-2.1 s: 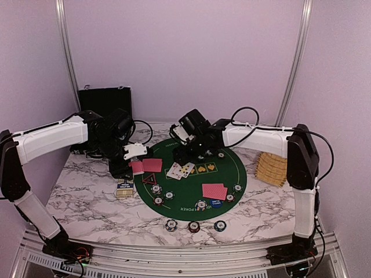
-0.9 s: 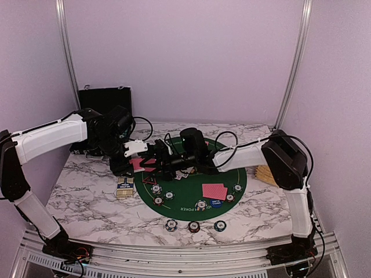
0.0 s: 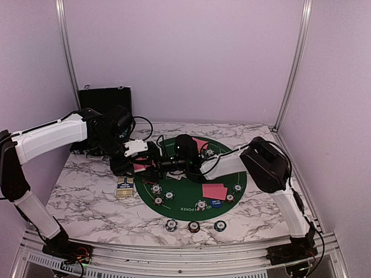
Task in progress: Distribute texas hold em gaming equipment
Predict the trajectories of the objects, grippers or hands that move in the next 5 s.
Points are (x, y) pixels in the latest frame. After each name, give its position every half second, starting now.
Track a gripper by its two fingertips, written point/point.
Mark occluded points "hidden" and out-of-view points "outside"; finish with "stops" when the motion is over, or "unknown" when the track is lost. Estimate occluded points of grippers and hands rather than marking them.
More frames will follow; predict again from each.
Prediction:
red-backed playing card with red pips: (136, 164) (136, 164) (138, 165) (142, 165) (145, 164) (161, 156) (179, 134) (185, 161) (187, 168) (189, 169) (191, 170)
robot's right gripper: (132, 161)/(136, 175) (132, 163)/(135, 174) (141, 162)/(144, 169) (146, 162)/(147, 165) (152, 162)/(152, 162) (168, 152)/(168, 152) (183, 129)/(183, 129) (186, 155)/(186, 155) (187, 155)/(187, 155) (186, 165)/(186, 165) (181, 174)/(187, 168)

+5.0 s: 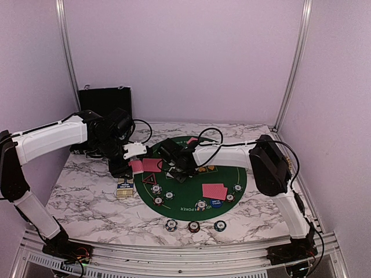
red-backed playing card: (134, 166) (135, 166) (135, 164) (135, 163) (136, 163) (136, 163) (136, 163) (137, 164) (142, 164) (150, 165) (171, 162)
robot's right gripper: (182, 174)/(187, 168) (171, 160)/(186, 153) (156, 158)/(167, 165) (147, 157)/(155, 168) (139, 160)/(145, 172) (132, 161)/(137, 173) (128, 162)/(132, 174) (136, 163)/(139, 171) (143, 161)/(145, 166) (150, 164)/(150, 165) (175, 161)/(175, 161)

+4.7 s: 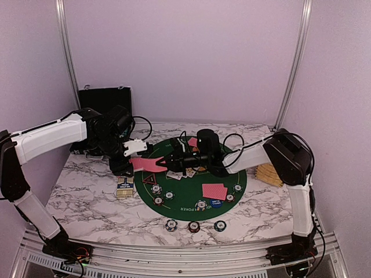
red-backed playing card: (154, 165) (183, 161) (195, 166) (197, 170) (197, 170) (197, 170) (197, 170) (197, 170) (197, 170) hidden (197, 170)
robot's right gripper: (157, 164)/(158, 164) (187, 157)/(187, 157) (197, 164)/(197, 164) (198, 165)/(202, 168) (202, 162)/(211, 166) (171, 154)/(182, 161) (151, 163)/(159, 174) (142, 158)/(147, 170) (134, 159)/(139, 172) (130, 163)/(135, 174) (134, 162)/(138, 172)

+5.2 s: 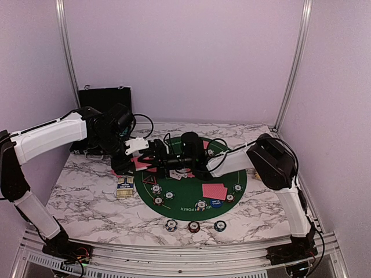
red-backed card deck: (136, 163) (136, 163) (136, 163) (136, 163) (135, 162) (134, 162) (134, 162) (132, 163) (128, 165) (113, 163) (105, 168)
red-backed playing card: (137, 162) (140, 162) (144, 162) (158, 160) (181, 160) (194, 165) (200, 169) stops
robot's left gripper: (131, 161)/(134, 174) (131, 161)/(134, 174) (131, 161)/(134, 174) (130, 161)/(133, 174) (128, 160)/(131, 173) (127, 160)/(130, 174) (127, 160)/(130, 174) (126, 160)/(130, 173) (122, 162)/(127, 175) (105, 163)/(112, 174) (96, 171)/(105, 180)
robot's right gripper: (140, 160)/(143, 170) (144, 159)/(146, 165) (149, 160)/(149, 163) (162, 158)/(163, 159) (189, 156)/(189, 156) (203, 162)/(203, 162) (204, 167)/(205, 168) (201, 165)/(209, 168) (197, 161)/(214, 166) (202, 146)/(220, 151) (206, 154)/(223, 159)

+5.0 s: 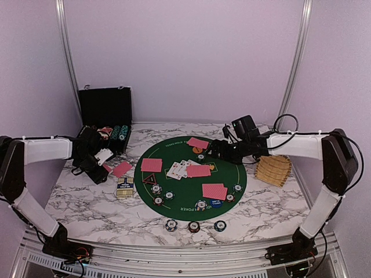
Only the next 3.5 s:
red-backed card deck: (104, 168) (107, 172) (107, 175) (106, 179) stops
robot's left gripper: (97, 171)/(105, 180) (100, 177)/(109, 185) (101, 175)/(111, 185) (100, 170)/(113, 183) (88, 145)/(105, 153) (84, 150)/(101, 152) (81, 154)/(99, 155) (80, 152)/(98, 154)
robot's right gripper: (206, 154)/(223, 159) (207, 155)/(225, 160) (209, 154)/(227, 159) (215, 149)/(233, 156) (257, 139)/(277, 148) (283, 153)/(304, 161) (282, 154)/(303, 160) (273, 163)/(294, 163)

